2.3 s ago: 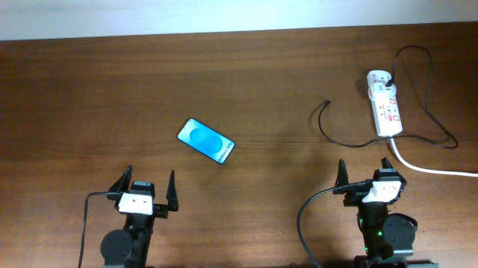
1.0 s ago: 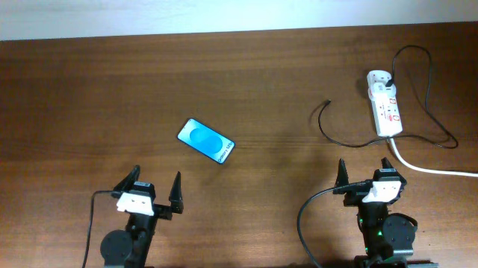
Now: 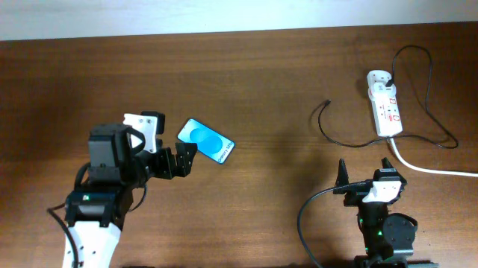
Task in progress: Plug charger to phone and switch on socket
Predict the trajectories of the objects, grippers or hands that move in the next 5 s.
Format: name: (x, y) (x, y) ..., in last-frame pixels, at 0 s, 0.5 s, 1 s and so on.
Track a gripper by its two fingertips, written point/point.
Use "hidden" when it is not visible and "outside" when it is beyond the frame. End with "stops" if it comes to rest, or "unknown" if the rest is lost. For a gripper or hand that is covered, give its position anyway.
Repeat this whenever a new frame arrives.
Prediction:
robot's left gripper: (161, 144)/(194, 146) (164, 131)/(200, 127) (171, 121)/(206, 110) (171, 122)/(205, 110) (167, 100)/(202, 85) (173, 108)/(206, 94) (183, 133)/(211, 114) (200, 143)/(221, 118) (200, 152)/(219, 129) (200, 155)/(219, 131) (203, 157)/(221, 134)

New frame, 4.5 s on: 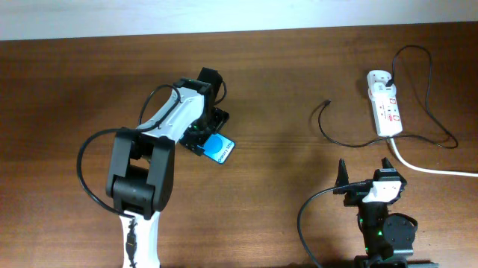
blue-screen Galaxy phone: (206, 141) (207, 141) (207, 141) (208, 141) (209, 142) (210, 144) (210, 143) (209, 143) (206, 146) (208, 135) (214, 129)
robot's left gripper: (200, 155)/(219, 131) (203, 157)/(221, 134) (204, 156)/(220, 137) (204, 156)/(221, 137) (204, 155)/(223, 140) (203, 155)/(225, 142) (202, 154)/(224, 142) (201, 154)/(223, 143) (198, 156)/(220, 145) (196, 146)/(220, 136) (206, 140)/(229, 128)

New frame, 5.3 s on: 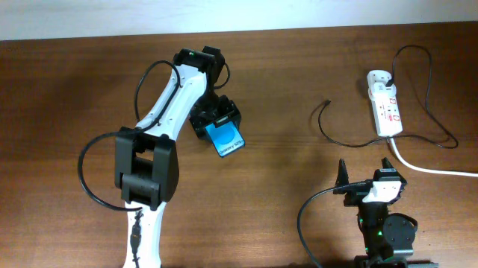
blue-screen Galaxy phone: (220, 130) (242, 122) (248, 111) (248, 101) (248, 98) stops
robot's left gripper: (214, 140)/(237, 128) (239, 131)/(260, 116) (240, 118)/(256, 100) (244, 112)/(255, 92) (245, 110)/(255, 89) stops
robot's right gripper: (342, 160)/(382, 159) (342, 160)/(382, 159) (342, 160)/(382, 159) (348, 159)/(389, 160) (313, 174)/(336, 164) (319, 165)/(332, 161) (268, 135)/(300, 132) (227, 113)/(263, 109) (224, 108)/(255, 105) (234, 104)/(254, 103) (241, 104)/(247, 103)

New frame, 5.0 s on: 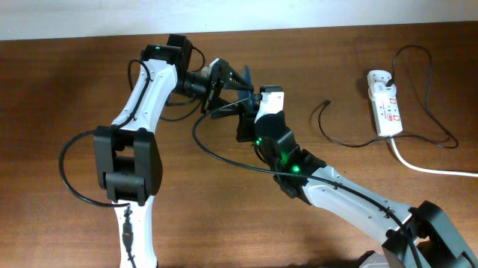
blue-screen Galaxy phone: (246, 98) (242, 102) (245, 103) (274, 112) (302, 139) (296, 137) (260, 133) (242, 125) (237, 123) (233, 133) (230, 144)
robot's left gripper: (244, 109)/(254, 88) (242, 109)/(252, 87) (227, 107)/(243, 83) (128, 107)/(158, 100) outside/(79, 256) (121, 172)/(152, 151) (203, 146)/(210, 117) (231, 138)/(231, 111) (235, 128)/(235, 110) (233, 117)/(233, 116) (227, 136)/(227, 134)
robot's right gripper: (240, 104)/(247, 103) (242, 104)/(245, 104) (243, 105)/(244, 105) (265, 125)/(266, 125) (314, 153)/(315, 153) (295, 137)/(296, 137) (254, 138)/(255, 138) (256, 116)/(256, 117) (238, 131)/(238, 131) (238, 131)/(238, 132) (243, 131)/(255, 150)

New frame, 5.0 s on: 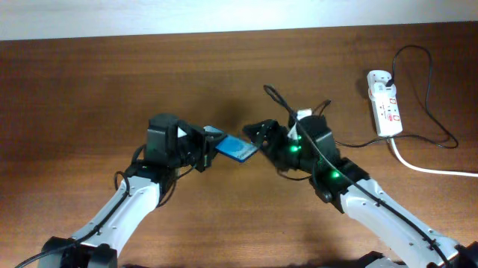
blue-screen Galaxy phone: (230, 144) (223, 147) (223, 147) (223, 147) (211, 134) (202, 122) (202, 119) (204, 124) stops
black charger cable: (403, 115) (403, 115) (403, 115) (403, 115) (387, 123) (370, 131) (346, 134) stops
robot's left gripper: (225, 136)/(226, 135) (218, 141)/(218, 139) (218, 141)/(218, 140) (218, 141)/(218, 140) (204, 119)/(204, 118) (206, 111)/(206, 110) (207, 106)/(207, 105) (210, 111)/(210, 110) stops
robot's right gripper: (245, 130)/(259, 147) (321, 99)/(348, 117) (315, 106)/(326, 114) (321, 113)/(321, 114) (308, 132)/(308, 132) (267, 171)/(267, 171) (235, 167)/(235, 167) (236, 177)/(236, 176) stops

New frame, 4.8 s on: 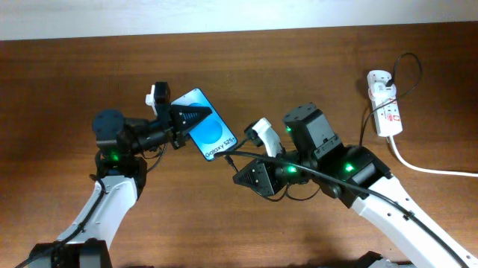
blue-screen Galaxy phone: (203, 124) (201, 124) (197, 120) (202, 125) (202, 122) (198, 118) (195, 115) (202, 120) (236, 118) (237, 132) (235, 138)
robot's left gripper: (210, 112)/(210, 111) (208, 112)/(208, 111) (205, 109)/(204, 108) (212, 116)/(212, 116) (210, 110)/(210, 110) (208, 108)/(208, 108) (206, 105)/(207, 105) (211, 106)/(211, 105) (249, 118)/(250, 118) (242, 131)/(243, 130) (235, 135)/(245, 132)
robot's right gripper: (235, 180)/(235, 180) (232, 177)/(232, 176) (230, 171)/(230, 171) (223, 168)/(238, 158) (219, 182)/(242, 163) (225, 162)/(226, 162) (217, 161)/(218, 160) (204, 171)/(227, 151) (321, 157)/(368, 143) (326, 161)/(374, 148) (313, 152)/(358, 140)

